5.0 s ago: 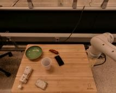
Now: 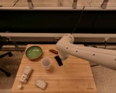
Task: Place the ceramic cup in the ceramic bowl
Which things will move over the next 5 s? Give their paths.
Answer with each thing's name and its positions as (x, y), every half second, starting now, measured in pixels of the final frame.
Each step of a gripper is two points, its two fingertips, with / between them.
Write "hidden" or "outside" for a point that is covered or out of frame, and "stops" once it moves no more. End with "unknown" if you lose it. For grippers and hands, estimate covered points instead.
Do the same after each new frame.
robot's right gripper: (64, 67)/(59, 55) (62, 68)/(56, 55) (58, 68)/(52, 56) (56, 67)/(51, 56) (55, 68)/(50, 56) (55, 68)/(49, 56) (55, 68)/(49, 57) (54, 72)/(48, 60) (53, 74)/(47, 63) (53, 75)/(47, 64) (51, 73)/(47, 67)

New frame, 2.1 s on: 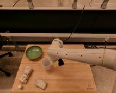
translucent plastic cup: (47, 64) (47, 64) (47, 64) (47, 64) (47, 64) (47, 64) (46, 63) (46, 61) (45, 60) (44, 58) (43, 56)
robot's right gripper: (55, 68)/(50, 56) (54, 68)/(49, 57) (55, 69)/(49, 58) (54, 72)/(47, 60) (53, 75)/(47, 63) (53, 75)/(47, 65) (50, 72)/(48, 68) (50, 68)/(49, 67) (49, 66)/(49, 65) (49, 63)/(48, 62) (48, 59)/(48, 59)

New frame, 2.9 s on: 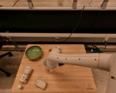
translucent plastic cup: (47, 64) (46, 62) (45, 60) (44, 58) (43, 56) (43, 55) (42, 53) (41, 51) (40, 49) (40, 47) (39, 45)
robot's right gripper: (51, 73)/(47, 67) (49, 69)/(49, 68) (50, 66)/(49, 66) (49, 63)/(49, 63) (48, 60)/(48, 59) (47, 56)/(46, 55) (45, 53)/(45, 52) (44, 51)/(44, 50) (43, 49)/(42, 49) (42, 49)/(42, 48) (41, 49)/(40, 48)

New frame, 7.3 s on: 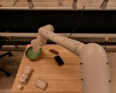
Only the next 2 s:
translucent plastic cup: (36, 46) (36, 46) (34, 48) (33, 49) (32, 49)
robot's right gripper: (38, 51)/(36, 48) (38, 50)/(37, 49) (35, 52)/(34, 51) (34, 52)/(34, 51) (36, 56)/(32, 49)

